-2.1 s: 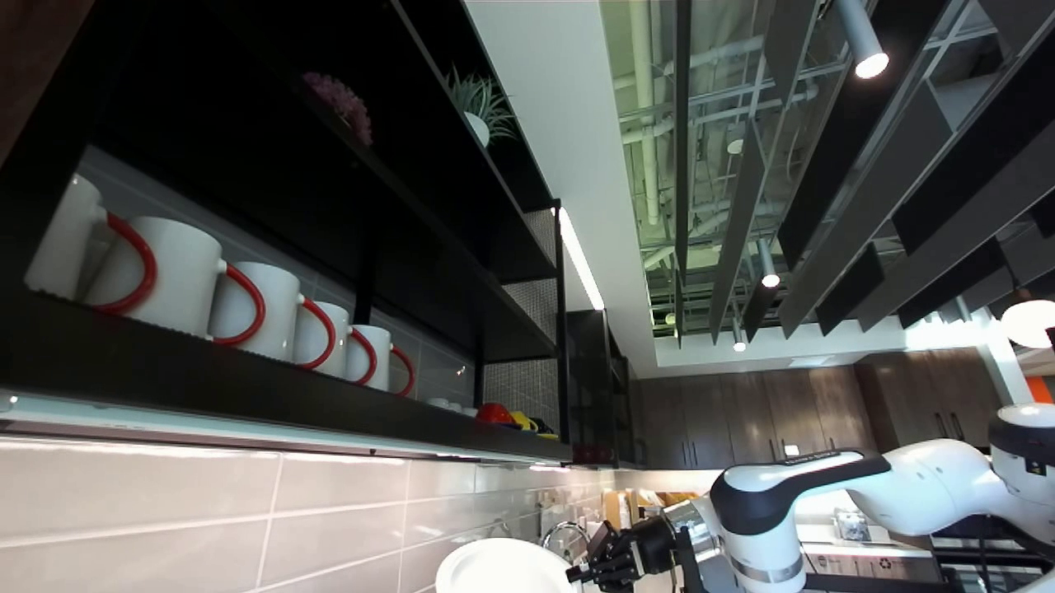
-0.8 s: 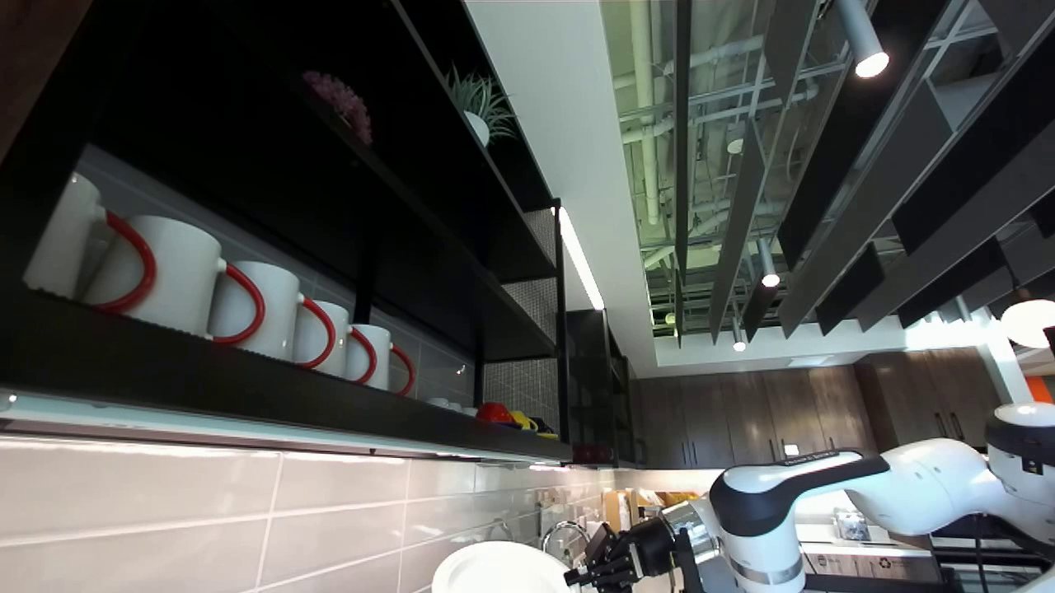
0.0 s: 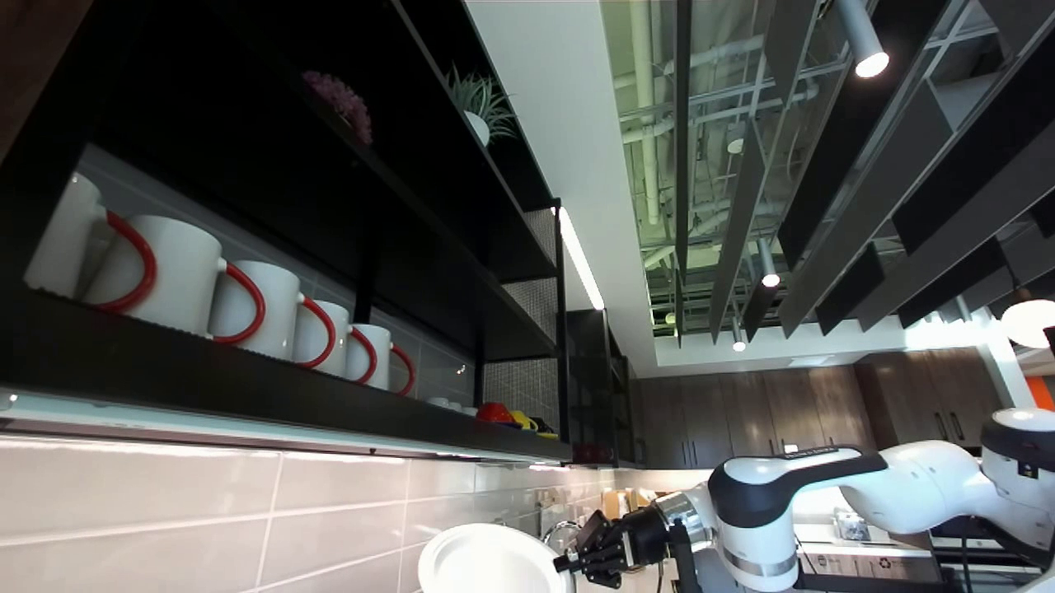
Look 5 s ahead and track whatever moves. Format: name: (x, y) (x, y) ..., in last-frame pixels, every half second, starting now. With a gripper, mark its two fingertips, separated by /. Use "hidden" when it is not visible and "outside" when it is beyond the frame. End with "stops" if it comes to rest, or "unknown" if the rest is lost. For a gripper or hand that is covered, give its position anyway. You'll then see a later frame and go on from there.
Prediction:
white plate: (496, 583) (493, 579) (490, 549) (489, 532) (491, 516) (491, 480) (491, 430) (497, 383) (504, 358) (503, 358) (498, 367)
gripper: (556, 571)/(556, 569) (555, 568)/(554, 567) (549, 534)/(549, 532) (547, 511)/(547, 510) (549, 499)/(549, 498) (548, 463)/(548, 461) (546, 430)/(547, 429) (549, 392)/(550, 391) (554, 380)/(554, 378) (551, 385)/(551, 383) (545, 383)/(545, 381)

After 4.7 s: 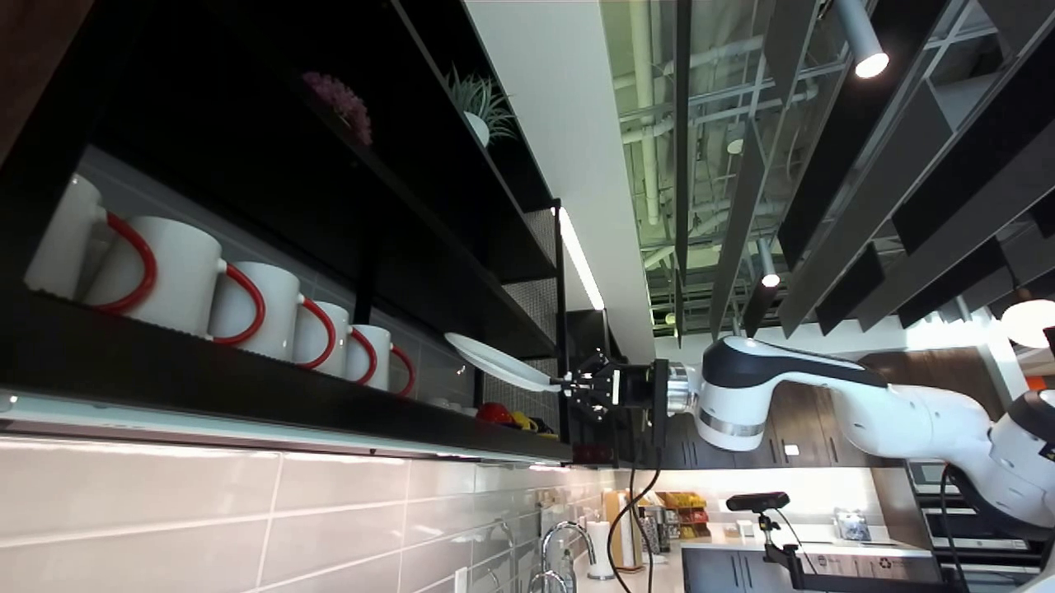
white plate: (501, 362) (496, 370) (489, 374) (481, 377) (474, 385) (470, 396) (465, 405) (457, 407) stops
gripper: (549, 387)/(549, 385) (542, 386)/(542, 384) (535, 388)/(535, 386) (529, 386)/(529, 384) (524, 390)/(524, 389) (518, 396)/(517, 395) (504, 410)/(504, 408) (492, 408)/(491, 407) (480, 411)/(480, 409) (480, 410)/(475, 399) (498, 407)/(481, 376)

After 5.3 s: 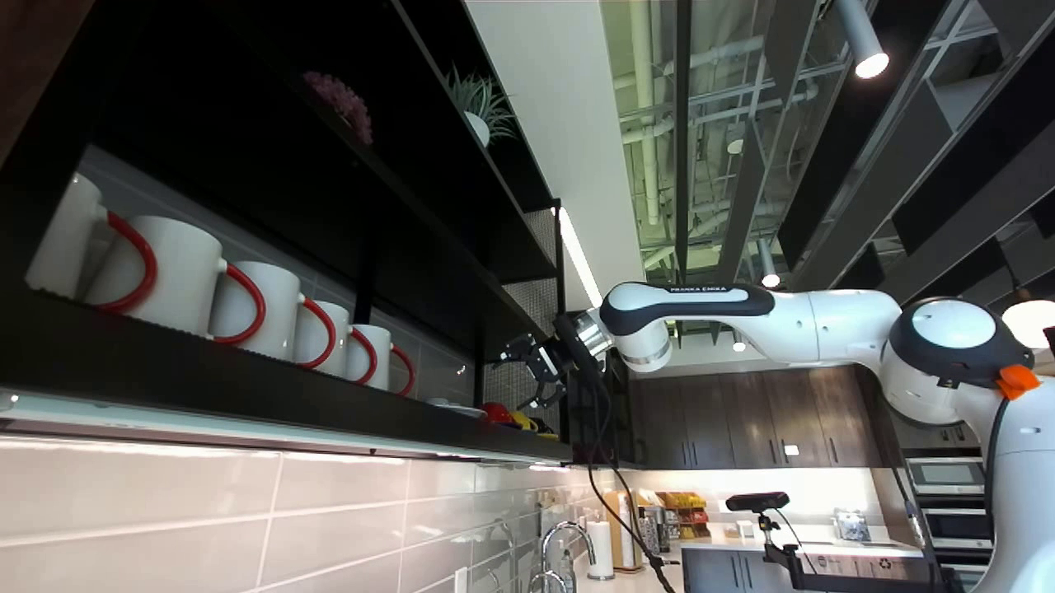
gripper: (517, 409)/(494, 373) (545, 422)/(518, 386) (584, 452)/(555, 417) (607, 492)/(576, 476) (618, 537)/(585, 533) (631, 519)/(599, 514) (665, 586)/(629, 590) outside outside outside outside

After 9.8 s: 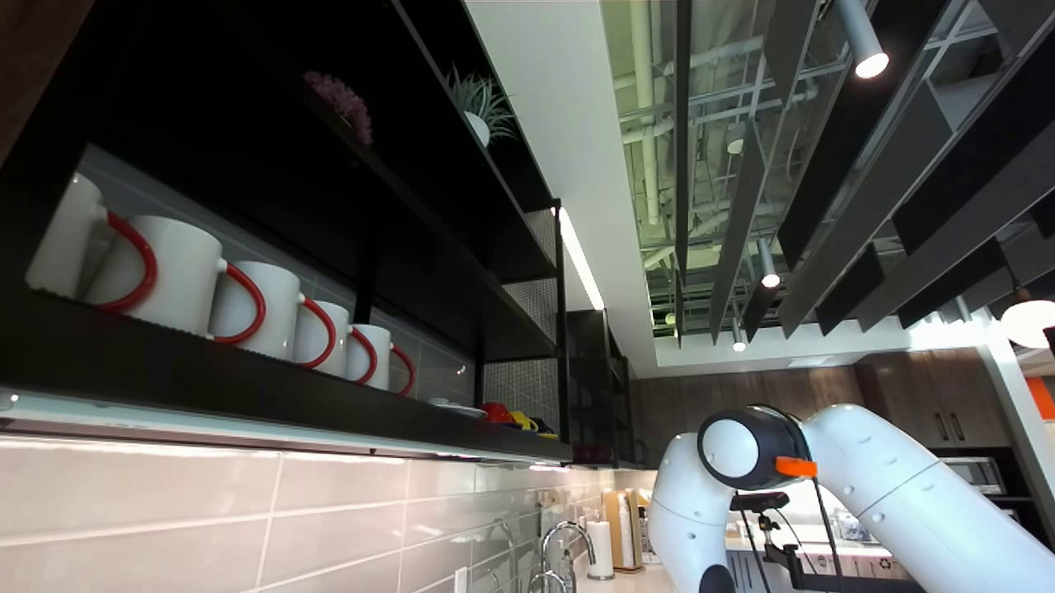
white plate: hidden hidden hidden hidden hidden hidden (538, 533) (529, 519) (531, 483) (543, 479) (552, 482)
gripper: outside outside outside outside outside (582, 577)/(582, 578) (570, 552)/(570, 553) (560, 537)/(560, 538) (562, 497)/(562, 499) (573, 482)/(573, 484) (589, 498)/(589, 500)

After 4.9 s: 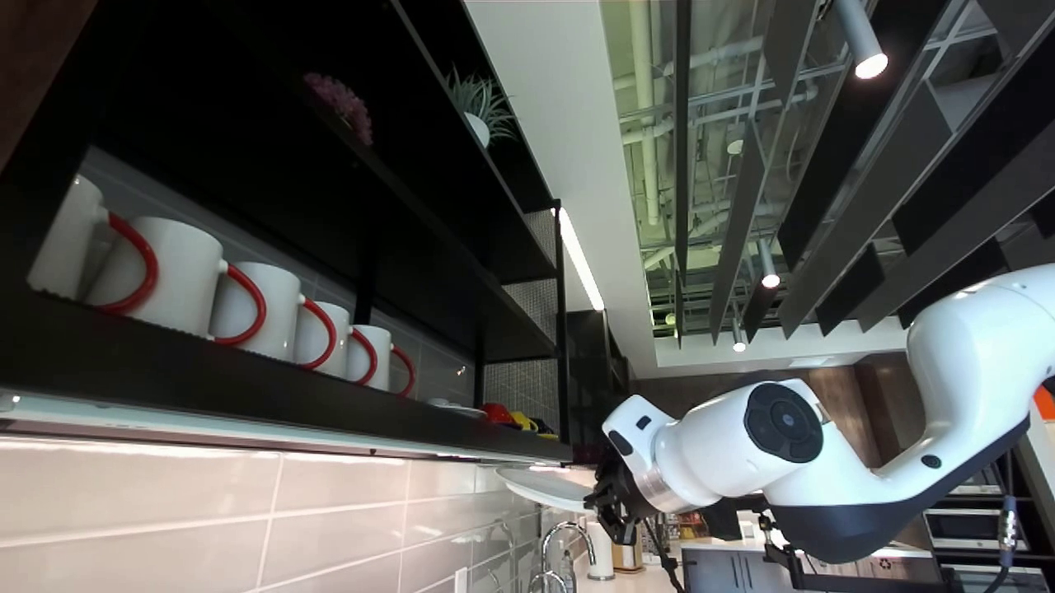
white plate: (551, 489) (558, 436) (551, 391) (525, 362) (513, 362) (502, 361) (492, 363) (478, 370) (465, 378) (457, 386) (447, 396)
gripper: (587, 500)/(587, 502) (600, 457)/(600, 459) (598, 393)/(598, 394) (553, 371)/(553, 372) (531, 372)/(531, 373) (523, 371)/(523, 372) (524, 359)/(524, 360) (508, 368)/(508, 368) (496, 368)/(496, 369) (489, 375)/(489, 376) (474, 387)/(475, 388)

